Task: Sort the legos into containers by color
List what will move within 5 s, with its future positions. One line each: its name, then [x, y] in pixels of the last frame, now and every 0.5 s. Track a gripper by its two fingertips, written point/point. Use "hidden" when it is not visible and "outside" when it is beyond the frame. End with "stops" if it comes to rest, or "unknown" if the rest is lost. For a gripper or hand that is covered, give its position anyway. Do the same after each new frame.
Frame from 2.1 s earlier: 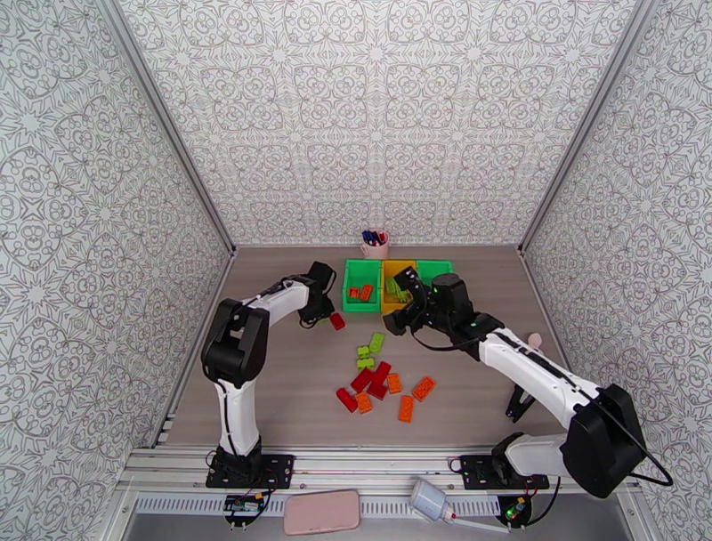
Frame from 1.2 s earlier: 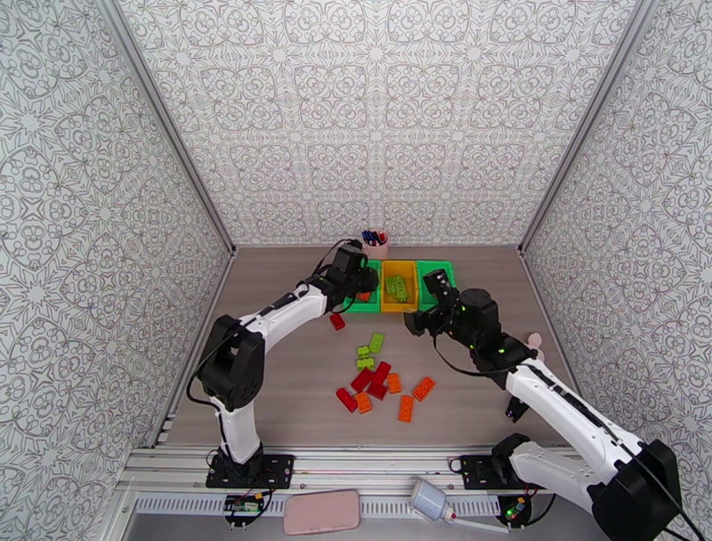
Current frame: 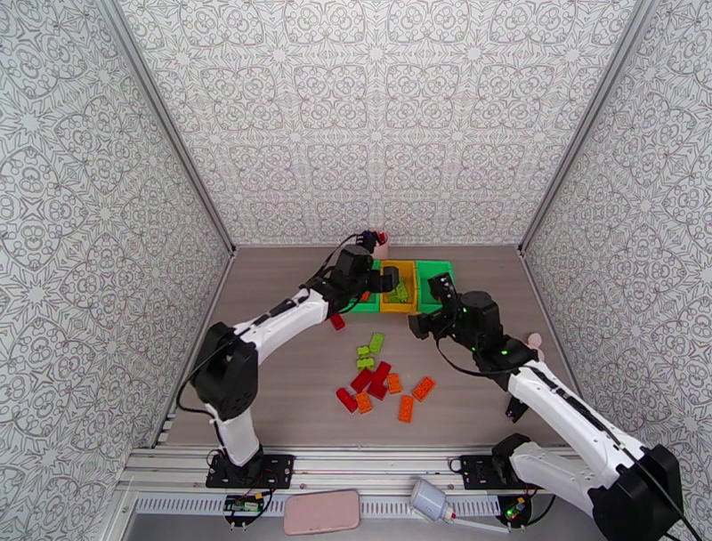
left gripper: [392, 289]/[393, 272] [360, 337]/[369, 318] [358, 364]/[369, 347] [356, 380]/[370, 364] [356, 382]/[370, 366] [347, 384]/[362, 367] [334, 385]/[349, 364] [332, 385]/[346, 361] [332, 381]/[346, 358] [336, 364]/[344, 344] [340, 348]/[342, 329]
right gripper: [417, 336]/[411, 318] [419, 352]/[415, 333] [417, 374]/[421, 361] [417, 387]/[426, 380] [418, 383]/[431, 383] [403, 351]/[413, 347] [373, 299]/[375, 288] [361, 281]/[364, 271] [358, 275]/[361, 266] [361, 283]/[362, 272] [364, 291]/[363, 277]

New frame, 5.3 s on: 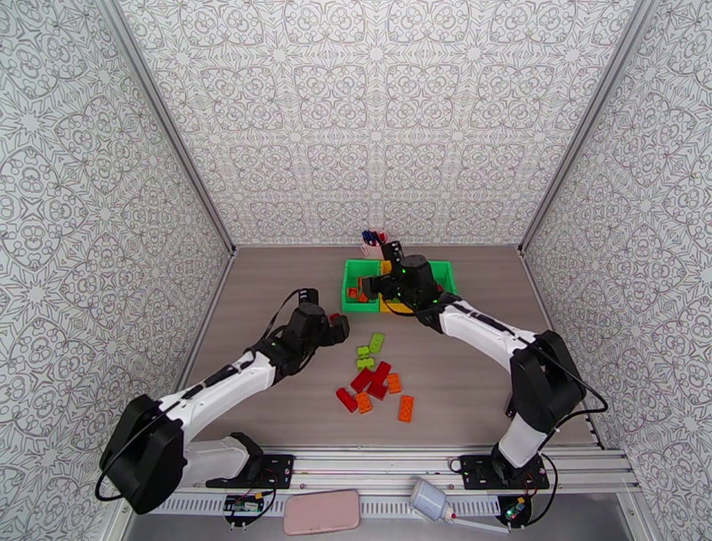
small red lego: [337, 321] hidden hidden hidden hidden hidden [408, 286] [424, 282] hidden hidden [427, 298]
left gripper: [343, 338]/[342, 321] [352, 331]/[344, 315] [349, 328]/[340, 316] [346, 326]/[340, 317] [343, 324]/[338, 316] [356, 320]/[354, 312] [400, 303]/[399, 293] [427, 294]/[426, 283] [435, 291]/[436, 276] [427, 303]/[429, 286] [385, 337]/[395, 317]
right gripper: [366, 296]/[364, 281] [380, 315]/[377, 297] [383, 317]/[379, 298] [383, 317]/[379, 298] [383, 316]/[380, 297] [397, 317]/[396, 296] [428, 318]/[429, 296] [439, 323]/[441, 301] [441, 325]/[444, 303] [441, 328]/[444, 307] [425, 354]/[424, 334]

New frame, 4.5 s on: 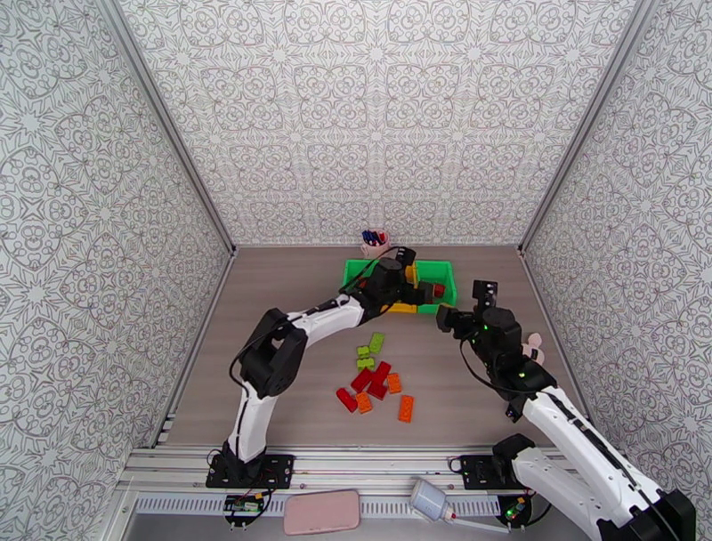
short orange lego: [394, 383] [394, 383] [394, 383] hidden hidden hidden [387, 344] hidden hidden hidden [364, 296]
left gripper: [427, 303]/[429, 286] [385, 337]/[395, 317] [353, 389]/[367, 371] [348, 405]/[363, 388] [347, 406]/[363, 391] [346, 406]/[362, 390] [342, 406]/[358, 389] [338, 403]/[355, 384] stops
right gripper: [441, 328]/[444, 307] [425, 354]/[424, 334] [400, 392]/[396, 371] [390, 393]/[388, 377] [390, 393]/[390, 379] [392, 385]/[390, 373] [384, 344]/[383, 333] [371, 297]/[371, 287] [362, 283]/[361, 274] [360, 291]/[357, 278] [372, 319]/[369, 302]

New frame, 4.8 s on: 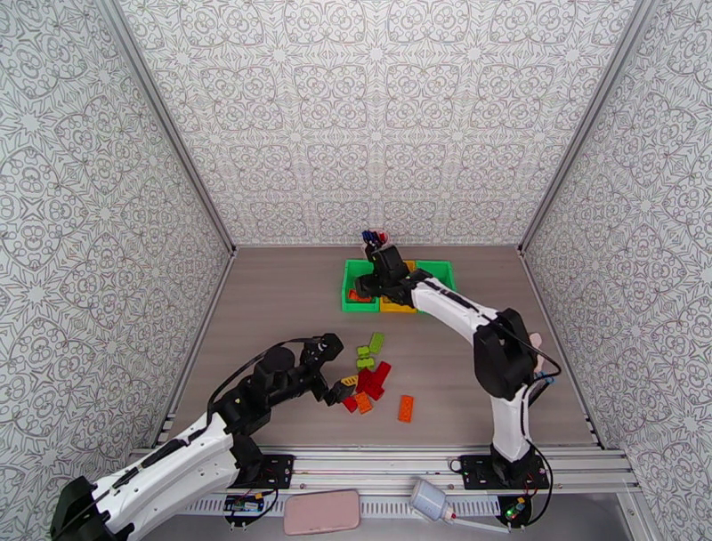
long orange lego: [406, 409] [406, 409] [406, 409] [408, 409] hidden hidden hidden hidden [363, 278] stops
right gripper: [362, 295]/[359, 279] [387, 355]/[384, 337] [394, 398]/[394, 380] [398, 412]/[404, 400] [398, 395]/[406, 387] [393, 365]/[398, 358] [372, 315]/[377, 307] [357, 287]/[360, 278] [359, 287]/[359, 273] [364, 306]/[367, 294] [366, 335]/[376, 327]

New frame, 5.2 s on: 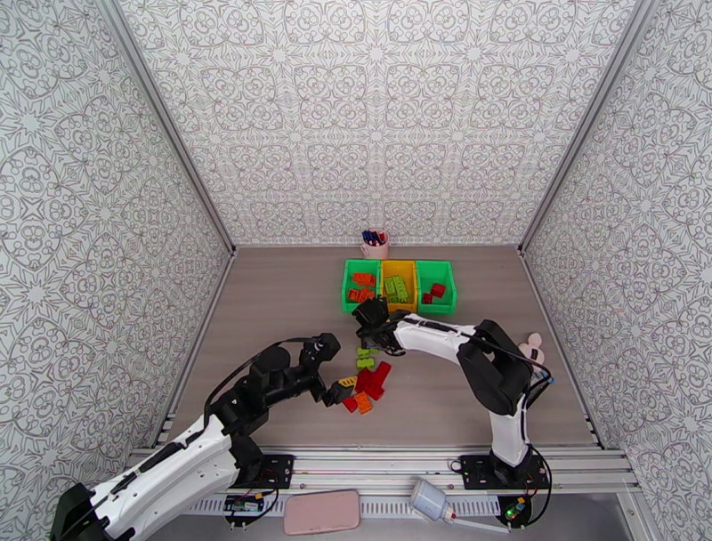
long lime green lego: [376, 343] hidden hidden hidden hidden hidden [394, 281] stops
left gripper: [335, 403]/[352, 382] [335, 403]/[352, 382] [336, 402]/[353, 381] [337, 401]/[354, 380] [352, 396]/[366, 375] [353, 388]/[367, 367] [362, 362]/[369, 341] [379, 358]/[380, 340] [373, 357]/[373, 344] [373, 352]/[373, 343] [383, 334]/[384, 325]
right gripper: [366, 346]/[379, 341] [368, 345]/[379, 342] [370, 343]/[381, 339] [373, 340]/[383, 336] [391, 295]/[394, 287] [393, 279]/[396, 270] [397, 289]/[395, 273] [417, 335]/[411, 316] [424, 356]/[416, 336] stops

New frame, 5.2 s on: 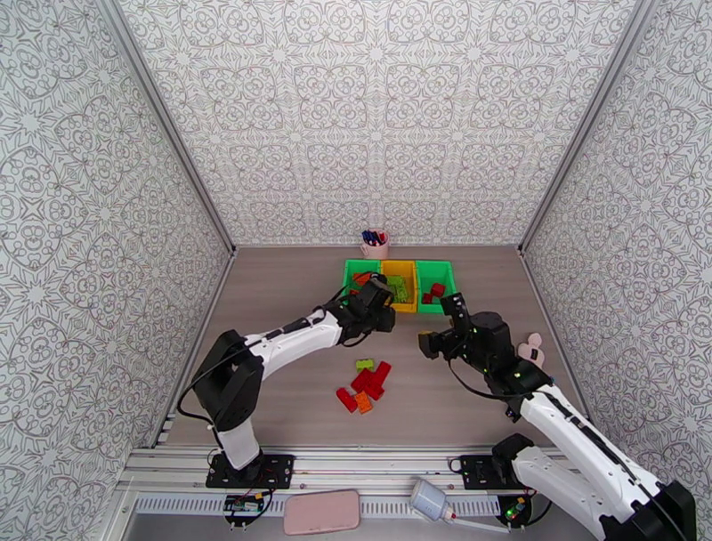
long red lego: [380, 373] [380, 373] [380, 373] [380, 373] [380, 373] [384, 371] [391, 370] [396, 368] hidden hidden hidden
left gripper: [387, 327]/[388, 318] [408, 298]/[409, 289] [413, 293]/[415, 279] [386, 309]/[390, 290] [350, 351]/[359, 329] [339, 385]/[353, 364] [342, 397]/[357, 378] [344, 405]/[359, 389] [344, 405]/[360, 389] [350, 399]/[366, 382] [362, 389]/[378, 370]
right gripper: [428, 356]/[423, 335] [428, 355]/[425, 333] [428, 355]/[425, 334] [408, 368]/[401, 350] [386, 379]/[378, 362] [386, 376]/[379, 360] [388, 376]/[380, 361] [388, 378]/[381, 364] [391, 375]/[383, 364] [401, 347]/[396, 337] [423, 295]/[422, 285]

